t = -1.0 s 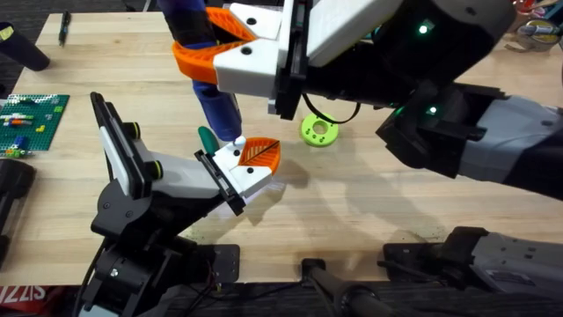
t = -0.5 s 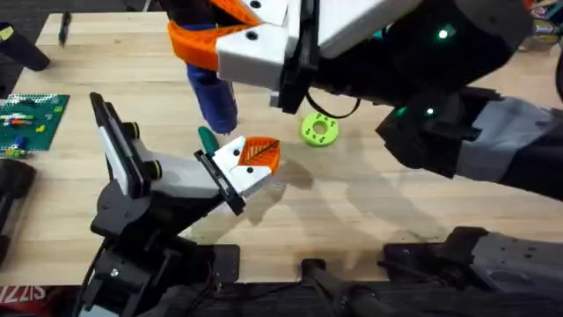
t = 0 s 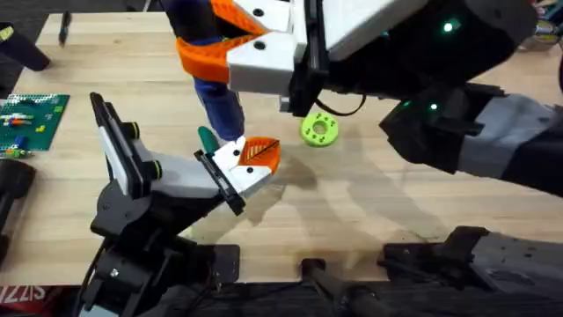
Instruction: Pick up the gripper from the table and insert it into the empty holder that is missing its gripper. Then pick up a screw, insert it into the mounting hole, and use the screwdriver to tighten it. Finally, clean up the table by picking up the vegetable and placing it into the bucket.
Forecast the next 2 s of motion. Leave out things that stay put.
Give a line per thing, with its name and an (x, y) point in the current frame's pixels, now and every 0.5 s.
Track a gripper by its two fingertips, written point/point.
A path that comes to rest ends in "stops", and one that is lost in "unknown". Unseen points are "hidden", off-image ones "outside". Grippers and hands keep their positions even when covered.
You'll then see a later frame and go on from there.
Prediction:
blue electric screwdriver: (203, 54) (203, 62) (202, 63) (200, 67) (198, 63)
right gripper: (179, 43)/(195, 2) (178, 55)/(193, 11) (176, 57)/(191, 13) (176, 62)/(189, 21) (173, 56)/(188, 13)

